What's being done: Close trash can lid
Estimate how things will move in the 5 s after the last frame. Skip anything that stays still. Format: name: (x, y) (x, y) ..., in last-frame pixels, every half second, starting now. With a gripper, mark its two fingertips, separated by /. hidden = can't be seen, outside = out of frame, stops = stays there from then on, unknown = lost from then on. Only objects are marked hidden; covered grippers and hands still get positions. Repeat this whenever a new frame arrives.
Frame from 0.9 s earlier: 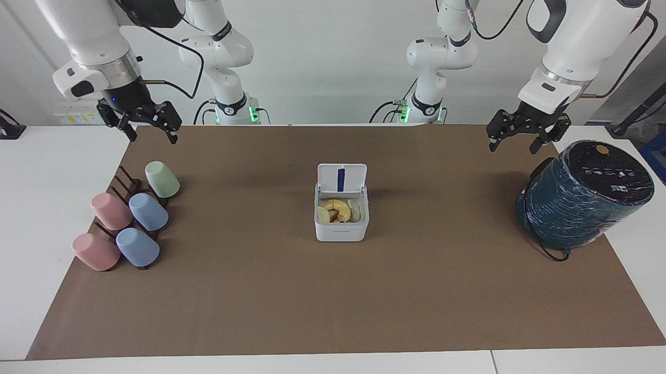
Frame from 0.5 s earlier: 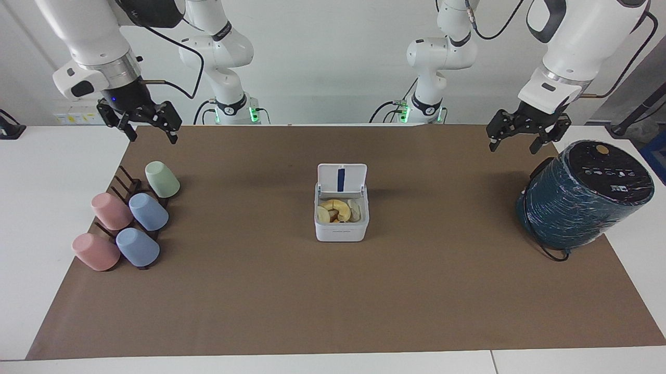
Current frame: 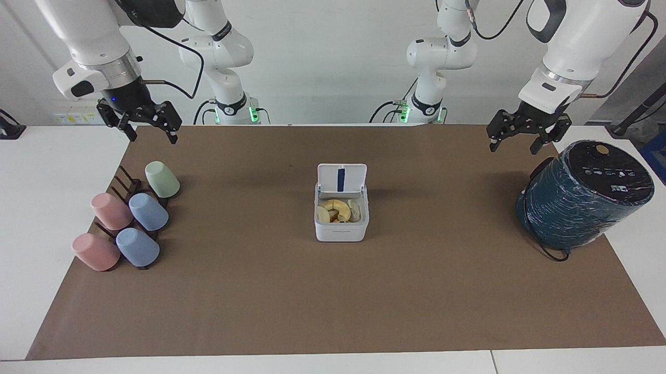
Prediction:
white trash can lid: (341, 178) (341, 178) (341, 178) (341, 178) (341, 178) (341, 178) (341, 178) (341, 181) (341, 188) (341, 198) (341, 202)
robot's left gripper: (498, 148)/(536, 149) (498, 148)/(536, 150) (497, 150)/(535, 152) (461, 155)/(497, 156) (400, 152)/(427, 151) (378, 152)/(380, 151) (351, 155)/(352, 155) (341, 172)/(342, 172) (340, 188)/(340, 188) (348, 204)/(348, 204) (346, 216)/(346, 216)

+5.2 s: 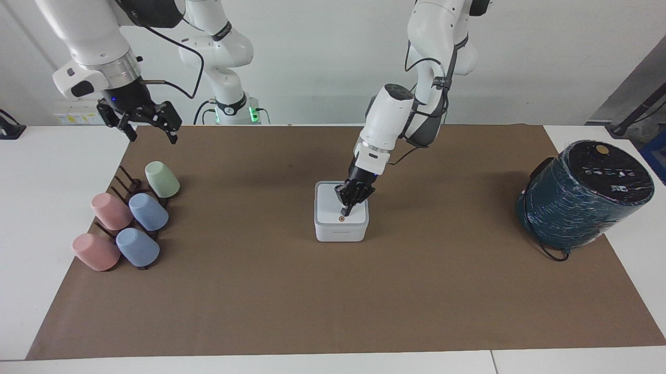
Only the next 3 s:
robot's left gripper: (346, 216)/(346, 216) (351, 205)/(351, 205) (416, 187)/(416, 187) (498, 163)/(498, 163) (503, 149)/(507, 149) (490, 150)/(523, 150) (490, 150)/(527, 150)

